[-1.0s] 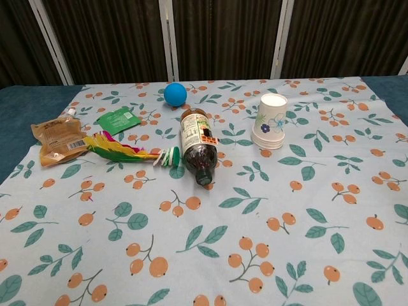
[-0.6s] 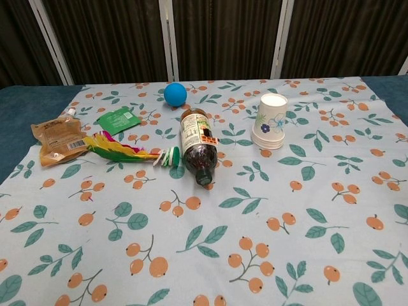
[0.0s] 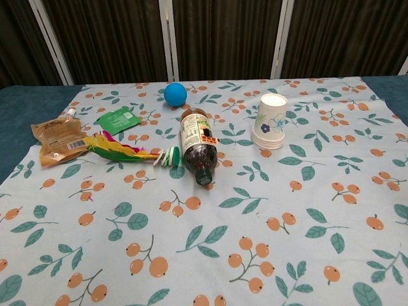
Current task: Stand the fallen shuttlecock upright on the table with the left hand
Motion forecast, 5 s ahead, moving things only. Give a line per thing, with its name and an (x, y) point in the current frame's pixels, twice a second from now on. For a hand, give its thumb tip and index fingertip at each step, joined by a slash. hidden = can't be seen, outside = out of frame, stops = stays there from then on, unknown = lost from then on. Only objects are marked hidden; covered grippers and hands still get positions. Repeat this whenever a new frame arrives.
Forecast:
colorful feather shuttlecock: (129, 152) (129, 152) (129, 152) (129, 152) (129, 152) (129, 152) (131, 142) (117, 115) (111, 103) (105, 113) (116, 129)
left robot hand: outside (26, 128)/(35, 115) (61, 135)/(66, 126) (81, 142)/(85, 134) (90, 147)/(91, 136) (88, 147)/(89, 138) (92, 125)/(94, 119) (98, 76)/(101, 70) (96, 68)/(100, 63) (89, 72)/(94, 68) (101, 85)/(105, 83)

